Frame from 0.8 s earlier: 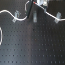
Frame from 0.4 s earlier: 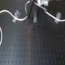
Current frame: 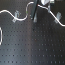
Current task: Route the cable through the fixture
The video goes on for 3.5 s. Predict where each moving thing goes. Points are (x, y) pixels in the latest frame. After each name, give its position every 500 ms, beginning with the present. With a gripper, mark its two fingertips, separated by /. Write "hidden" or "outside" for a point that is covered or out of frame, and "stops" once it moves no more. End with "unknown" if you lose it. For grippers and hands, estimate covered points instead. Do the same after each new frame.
white cable: (27, 10) (28, 11) (29, 11) (29, 11) (29, 11) (29, 11) (28, 11) (28, 10)
robot gripper: (49, 12)/(50, 12) (53, 12)/(54, 11) (57, 10)/(58, 9) (58, 10)/(59, 9) (57, 12)/(58, 11) (55, 13)/(56, 12) (53, 14)/(54, 13) (52, 15)/(53, 14)

